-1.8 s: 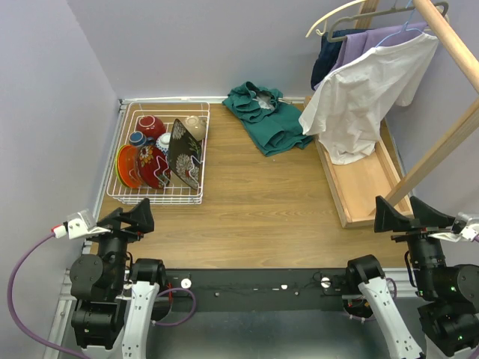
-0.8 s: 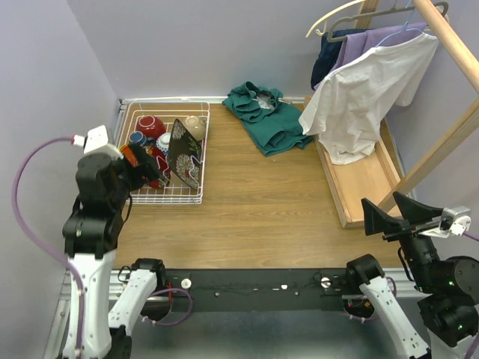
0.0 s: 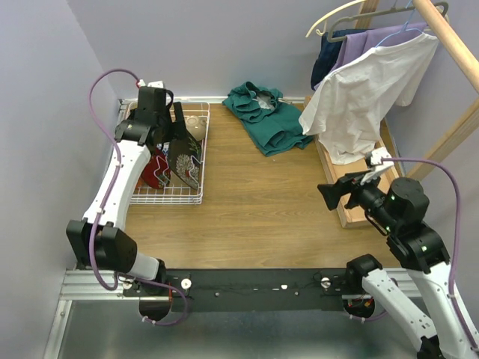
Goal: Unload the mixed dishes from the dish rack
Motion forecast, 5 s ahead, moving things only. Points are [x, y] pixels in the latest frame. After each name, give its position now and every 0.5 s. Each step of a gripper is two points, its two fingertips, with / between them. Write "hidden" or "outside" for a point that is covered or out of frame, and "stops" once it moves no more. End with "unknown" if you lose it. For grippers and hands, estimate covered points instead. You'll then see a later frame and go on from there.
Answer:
black square floral plate: [185, 154] [185, 154] [185, 154] [185, 154] [184, 153] [182, 144] [191, 134] [224, 140] [274, 163] [280, 176] [283, 179]
robot's left gripper: [154, 136]/[181, 132] [158, 146]/[181, 145] [167, 150]/[177, 151] [172, 146]/[173, 146] [171, 146]/[172, 146] [170, 138]/[171, 138] [168, 122]/[170, 122] [207, 137]/[208, 137] [255, 159]/[256, 159] [264, 174]/[264, 174] [260, 176]/[273, 172]
robot's right gripper: [319, 184]/[344, 174] [304, 191]/[325, 177] stops

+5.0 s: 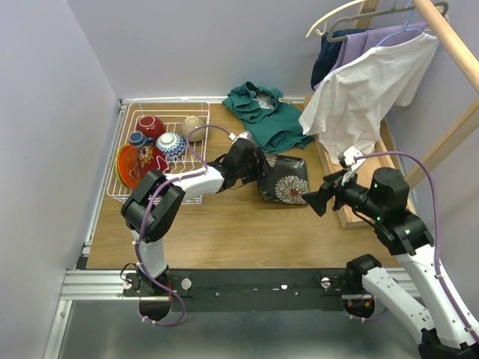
robot's left gripper: [260, 176]/[274, 172] [255, 176]/[276, 171] [236, 163]/[260, 163] [180, 139]/[206, 140] [139, 161]/[165, 155] [134, 165]/[158, 156] [138, 166]/[162, 157] [143, 163]/[159, 159] [148, 159]/[160, 157] [147, 159]/[151, 158] [147, 161]/[148, 161]
robot's right gripper: [303, 194]/[322, 178] [303, 194]/[322, 178] [302, 195]/[321, 179] [300, 196]/[318, 179] [297, 197]/[315, 181] stops

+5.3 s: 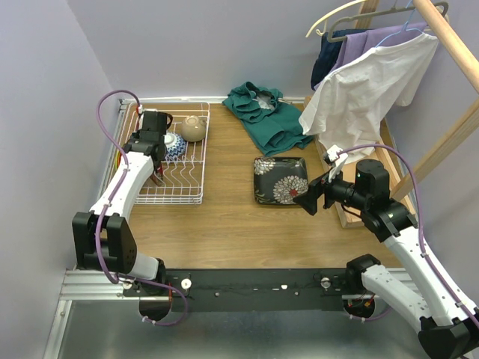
red round floral plate: [155, 162] [154, 147] [191, 137] [247, 149] [275, 170] [282, 177] stops
robot's left gripper: [145, 157]/[145, 157] [141, 143]/[141, 143] [176, 130]/[176, 130] [236, 145]/[236, 145] [264, 166]/[264, 166] [264, 171]/[272, 171] [254, 165]/[275, 165] [218, 140]/[243, 143] [142, 147]/[169, 144] [123, 162]/[143, 157] [131, 164]/[142, 162]

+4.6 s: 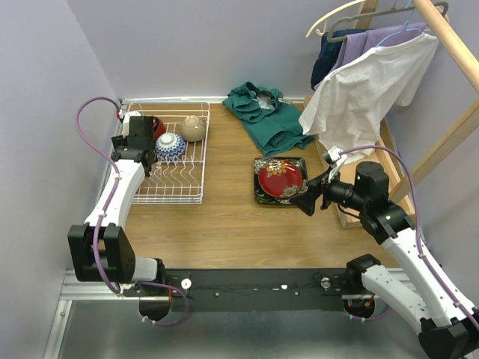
clear glass plate: hidden hidden hidden [147, 158] [189, 129] [245, 145] [283, 161] [283, 171] [281, 178] stops
robot's left gripper: [125, 162]/[143, 158] [132, 165]/[141, 163] [133, 166]/[133, 166] [127, 150]/[127, 150] [166, 129]/[166, 129] [241, 145]/[241, 145] [265, 164]/[265, 164] [264, 176]/[266, 175] [251, 177]/[269, 176] [207, 143]/[231, 146] [133, 144]/[155, 145]

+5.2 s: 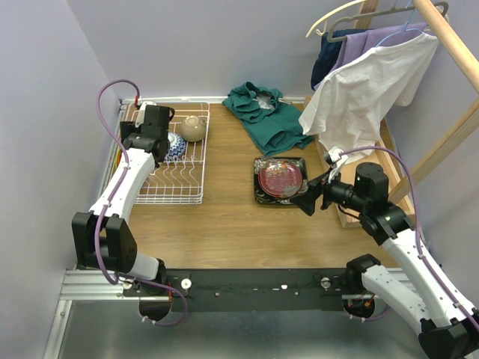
clear glass plate: hidden [138, 166] [138, 166] [138, 165] hidden hidden hidden hidden [276, 164] [280, 175] [281, 177]
robot's left gripper: [124, 150]/[144, 149] [122, 160]/[133, 159] [122, 164]/[128, 164] [125, 163]/[126, 163] [120, 157]/[120, 157] [118, 133]/[118, 133] [165, 125]/[165, 125] [238, 145]/[238, 145] [263, 165]/[263, 165] [264, 170]/[272, 169] [252, 168]/[273, 167]

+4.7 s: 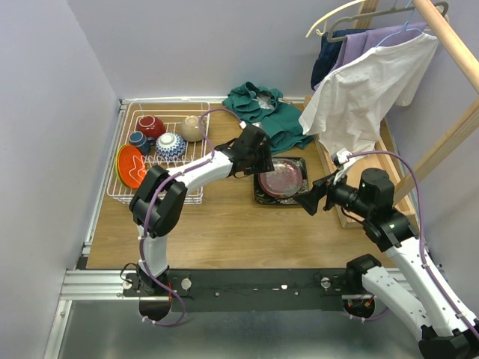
robot's left gripper: [260, 171]/[274, 169] [240, 159]/[262, 159] [163, 137]/[189, 137] [121, 163]/[143, 159] [118, 177]/[130, 169] [119, 177]/[127, 171] [120, 181]/[130, 172] [123, 181]/[132, 173] [122, 178]/[130, 172] stops

